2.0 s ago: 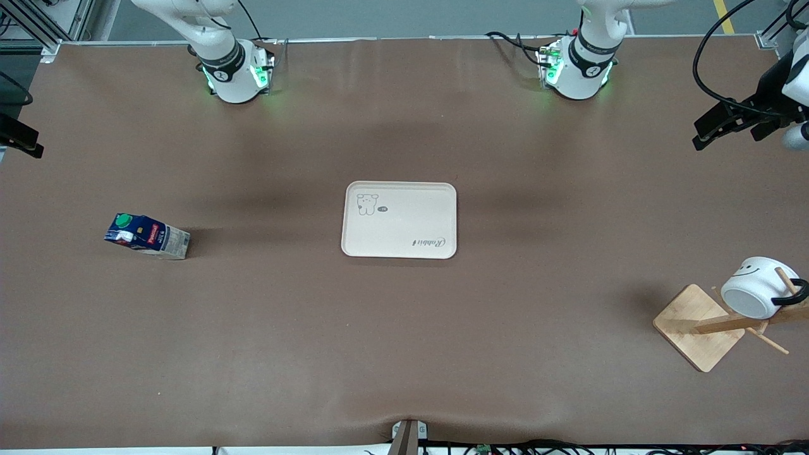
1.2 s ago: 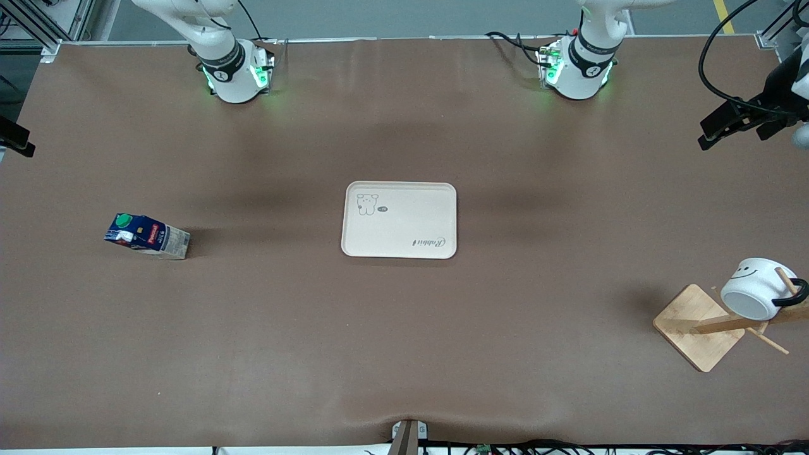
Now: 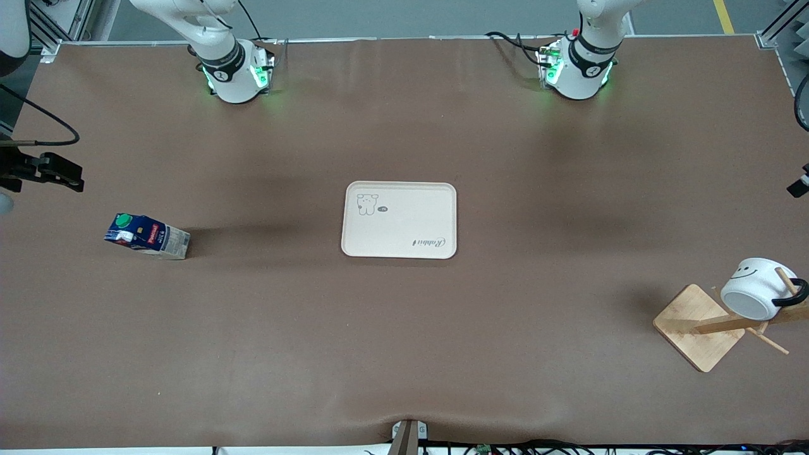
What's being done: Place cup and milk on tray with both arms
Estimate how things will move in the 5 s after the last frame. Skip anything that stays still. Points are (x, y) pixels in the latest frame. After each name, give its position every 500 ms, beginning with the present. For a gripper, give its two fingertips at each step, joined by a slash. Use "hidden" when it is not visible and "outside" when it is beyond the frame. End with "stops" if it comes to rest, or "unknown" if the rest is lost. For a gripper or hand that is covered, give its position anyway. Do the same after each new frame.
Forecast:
blue milk carton: (149, 236) (149, 236) (149, 236) (149, 236) (149, 236) (149, 232) (150, 227) (181, 223) (275, 216) (338, 212) (357, 213)
robot's left gripper: (791, 193)/outside (804, 215)/outside (787, 237)/outside (773, 251)/(798, 261) (756, 257)/(780, 269) (750, 263)/(769, 272) (746, 269)/(766, 280) (741, 276)/(754, 283) (742, 280)/(745, 281) stops
robot's right gripper: (21, 186)/(79, 186) (34, 198)/(88, 198) (56, 218)/(102, 220) (87, 232)/(126, 235) (114, 229)/(148, 232) (122, 227)/(148, 230) (111, 215)/(138, 217) (152, 221)/(180, 219) (254, 207)/(283, 203) (321, 209)/(349, 204) (344, 208)/(370, 204)

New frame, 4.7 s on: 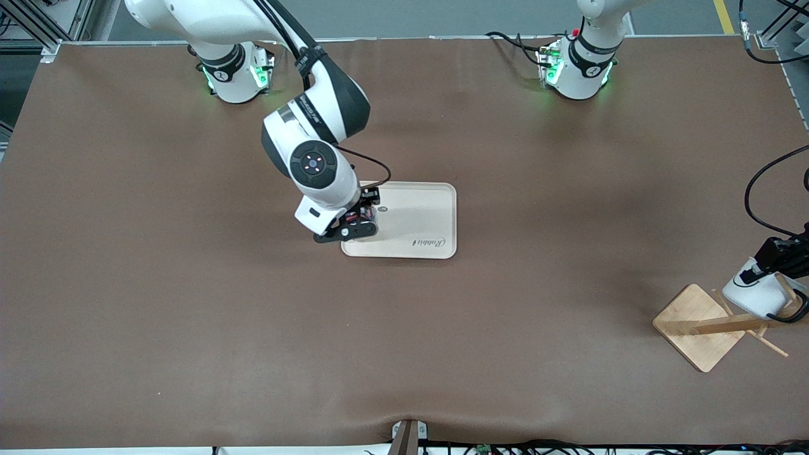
white cup with black handle: (761, 291) (757, 281) (750, 265) (742, 252) (735, 239) (708, 233) (656, 228) (585, 224) (509, 220) hidden hidden
robot's left gripper: (744, 281)/(747, 282) (740, 272)/(743, 273) (733, 255)/(735, 257) (732, 239)/(734, 240) (723, 230)/(726, 231) (694, 227)/(697, 228) (636, 224)/(640, 224) (559, 222)/(562, 221) (485, 215)/(488, 215) (446, 210)/(449, 209) (422, 200)/(425, 199)
robot's right gripper: (339, 209)/(365, 205) (341, 209)/(368, 205) (335, 208)/(372, 206) (321, 205)/(360, 203) (251, 214)/(295, 219) (130, 212)/(172, 229) (32, 188)/(77, 198) (60, 170)/(110, 176) (46, 165)/(98, 172) (43, 165)/(96, 169) (28, 163)/(82, 167)

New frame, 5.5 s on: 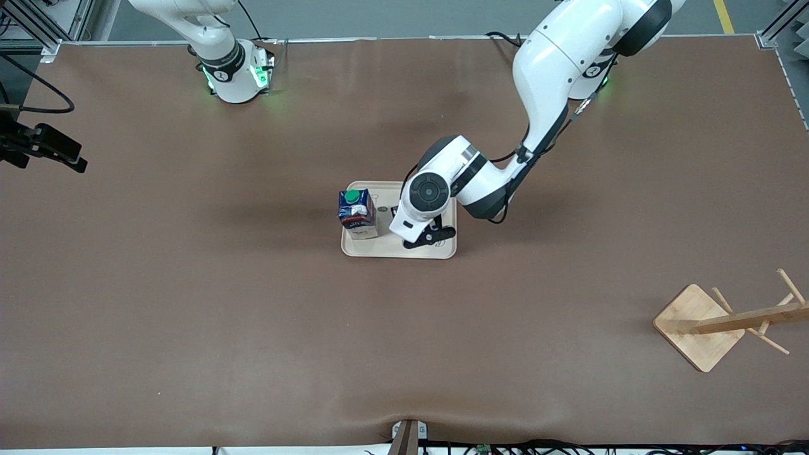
robot's left gripper: (412, 208)/(415, 207) (407, 216)/(422, 211) (415, 234)/(450, 220) (504, 249)/(541, 228) (609, 244)/(652, 222) (652, 212)/(703, 194) (691, 178)/(746, 167) (707, 158)/(762, 152) (691, 157)/(745, 151) (693, 156)/(747, 149) (703, 156)/(758, 148)

